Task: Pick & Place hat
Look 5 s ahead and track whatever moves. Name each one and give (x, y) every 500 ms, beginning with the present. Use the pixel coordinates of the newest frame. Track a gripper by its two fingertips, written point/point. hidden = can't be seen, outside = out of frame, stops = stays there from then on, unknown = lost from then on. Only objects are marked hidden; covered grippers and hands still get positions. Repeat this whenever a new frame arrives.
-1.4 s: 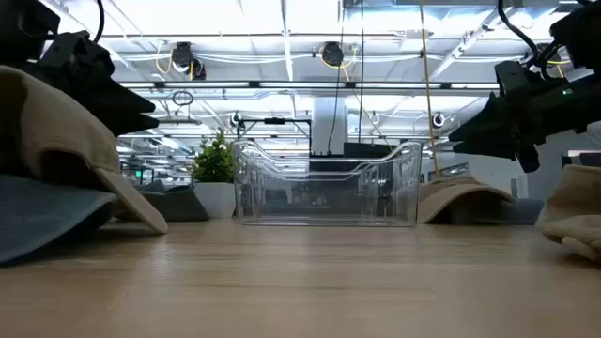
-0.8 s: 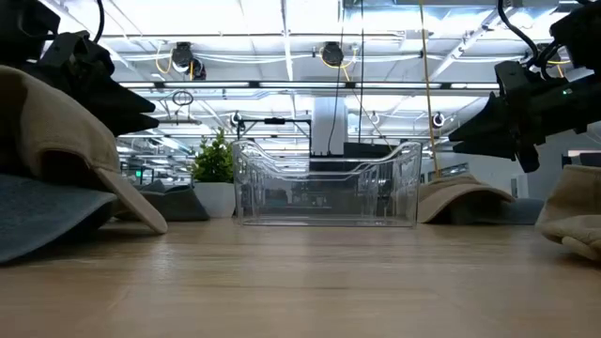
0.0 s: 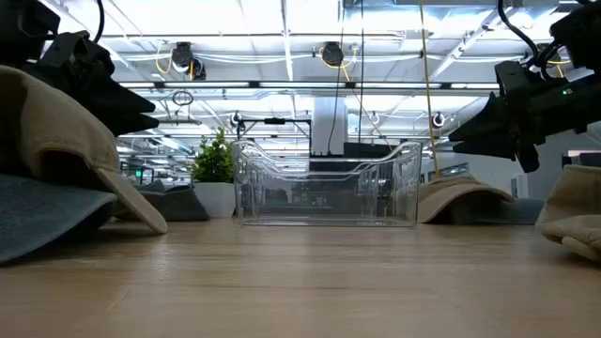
robot's right gripper: (455, 149)/(460, 158) (455, 149)/(460, 157) (455, 149)/(460, 157) (448, 128)/(453, 141) (432, 64)/(438, 82) (416, 12)/(426, 24) outside outside outside outside/(487, 3) (563, 2)/(548, 32)

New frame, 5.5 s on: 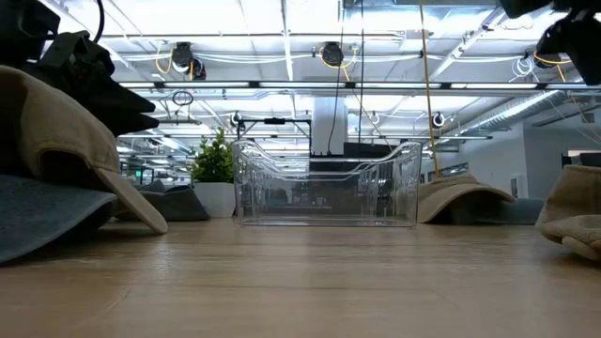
tan baseball cap: (587, 214) (587, 214) (587, 214) (587, 214) (585, 220) (581, 221) (541, 173) (504, 86) (470, 47) (436, 22) (396, 6)
robot's right gripper: outside outside outside outside outside outside outside (552, 71)/(552, 71) (477, 20)/(477, 20) outside outside

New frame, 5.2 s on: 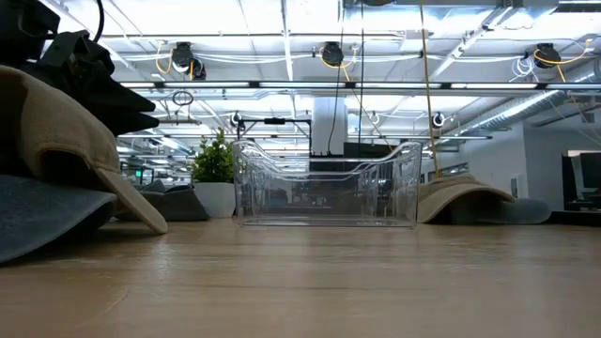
tan baseball cap: (377, 2) (355, 11) (337, 21) (335, 23) (334, 24) (332, 25) (332, 25) (332, 25) (331, 27) (302, 31) (255, 36)
robot's left gripper: (162, 124)/(157, 109) (165, 110)/(161, 93) (168, 78)/(162, 59) (190, 12)/outside outside outside outside outside outside outside outside
robot's right gripper: outside outside outside outside (356, 2)/(356, 2) (356, 4)/(356, 4) (356, 3)/(356, 3) (356, 3)/(356, 3) (357, 7)/(357, 7) (357, 7)/(357, 7) outside/(364, 11)

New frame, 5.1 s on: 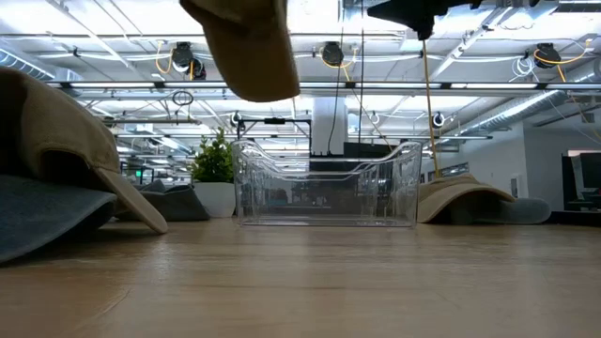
tan baseball cap: (246, 38) (242, 39) (231, 60) (225, 62) (251, 74) (264, 87) (266, 108) (272, 125) (280, 141) (285, 150) (285, 150)
robot's left gripper: outside outside (264, 4)/(262, 6) outside (281, 5)/(279, 8) (287, 14)/(285, 17) (280, 40)/(278, 43) (285, 84)/(281, 87) (292, 73)/(276, 80) (299, 21)/(298, 8) (330, 22)/(334, 11)
robot's right gripper: outside/(367, 11) outside outside outside outside outside outside outside/(380, 1) outside/(381, 6) outside/(381, 5) outside

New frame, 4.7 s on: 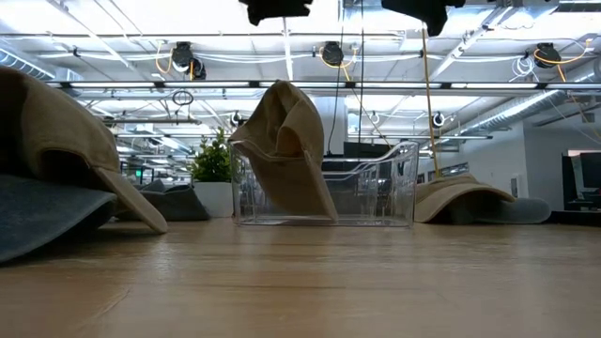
tan baseball cap: (285, 150) (285, 150) (285, 150) (275, 155) (265, 160) (259, 163) stops
clear plastic bin: (324, 184) (324, 184) (324, 184) (313, 184) (302, 184) (295, 184) stops
robot's left gripper: (310, 11)/outside (345, 41)/(350, 32) (360, 106)/(367, 98) (302, 144)/(307, 139) (267, 145)/(272, 142) (300, 110)/(304, 103) (310, 25)/(312, 10) outside outside outside outside
robot's right gripper: outside/(380, 2) outside outside outside outside outside outside outside/(399, 12) (429, 46)/(424, 49) (432, 58)/(430, 38) (467, 131)/(459, 109)

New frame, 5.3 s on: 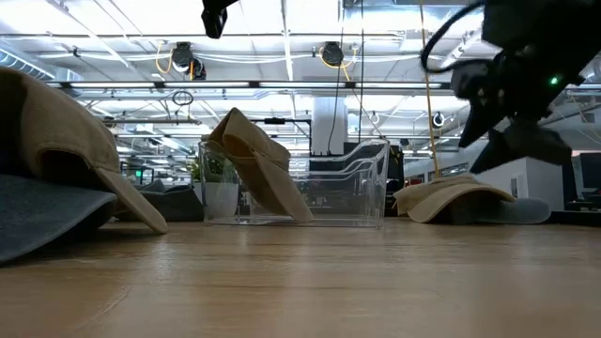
tan baseball cap: (451, 197) (451, 197) (448, 197) (443, 195) (451, 185) (451, 155) (441, 126) (403, 84) (359, 37) hidden hidden
robot's right gripper: (473, 168)/(463, 144) (476, 189)/(467, 164) (477, 191)/(471, 170) (473, 180)/(472, 179) (476, 163)/(476, 163) (474, 111)/(474, 111) (469, 78)/(469, 78) (449, 37)/(449, 37) outside outside outside

